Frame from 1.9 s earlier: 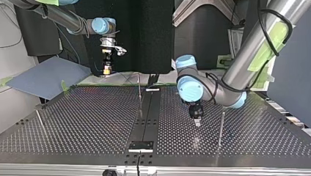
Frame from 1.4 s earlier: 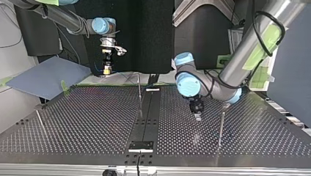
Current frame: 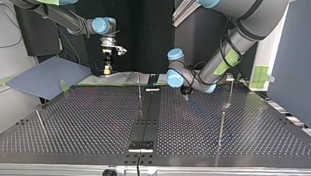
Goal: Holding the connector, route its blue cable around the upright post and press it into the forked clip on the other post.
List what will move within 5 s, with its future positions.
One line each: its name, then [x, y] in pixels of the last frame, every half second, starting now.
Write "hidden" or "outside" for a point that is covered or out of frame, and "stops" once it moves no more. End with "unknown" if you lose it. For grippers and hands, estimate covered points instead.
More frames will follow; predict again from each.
robot's left gripper: [189, 96] [188, 90] [181, 83] [172, 82] [166, 77] [164, 77] [163, 77] [159, 80] [154, 85] [155, 84] [154, 82]
robot's right gripper: [108, 71] [108, 72] [109, 72] [109, 72] [112, 72] [116, 72] [114, 71] [107, 71] [100, 70] [103, 70] [106, 69]

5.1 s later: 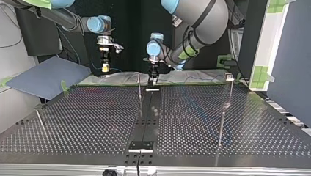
robot's right gripper: [106, 69] [105, 71] [106, 71] [105, 71] [103, 71] [101, 72] [100, 72] [96, 72] [97, 71] [97, 73] [98, 73]

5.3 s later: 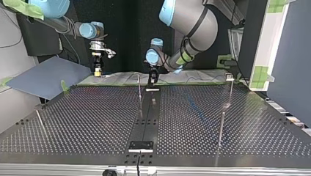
blue cable with connector: [167, 83] [169, 80] [171, 76] [171, 73] [171, 72] [170, 73] [170, 74] [169, 77] [168, 81] [167, 82] [167, 83]
robot's left gripper: [152, 81] [156, 78] [155, 77] [156, 70] [153, 68] [154, 70] [154, 73] [156, 76] [156, 80] [157, 82] [157, 82]
robot's right gripper: [98, 73] [98, 71] [98, 69] [96, 68] [95, 68] [94, 68] [93, 69] [92, 69] stops

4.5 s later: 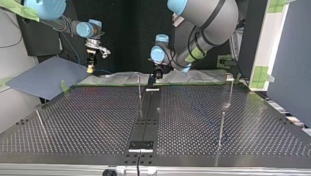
blue cable with connector: [167, 82] [167, 83] [165, 85] stops
robot's left gripper: [157, 82] [157, 82] [155, 87] [158, 91] [159, 91] [152, 83] [145, 75] [146, 76] [144, 76] [143, 71] [143, 71]
robot's right gripper: [91, 70] [90, 69] [86, 71] [80, 74] stops

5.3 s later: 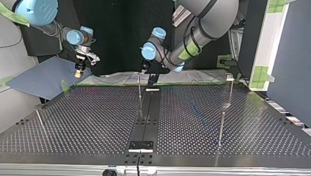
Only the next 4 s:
robot's left gripper: [143, 71] [146, 72] [145, 72] [146, 71] [145, 69] [143, 68] [144, 64] [147, 62] [152, 60]

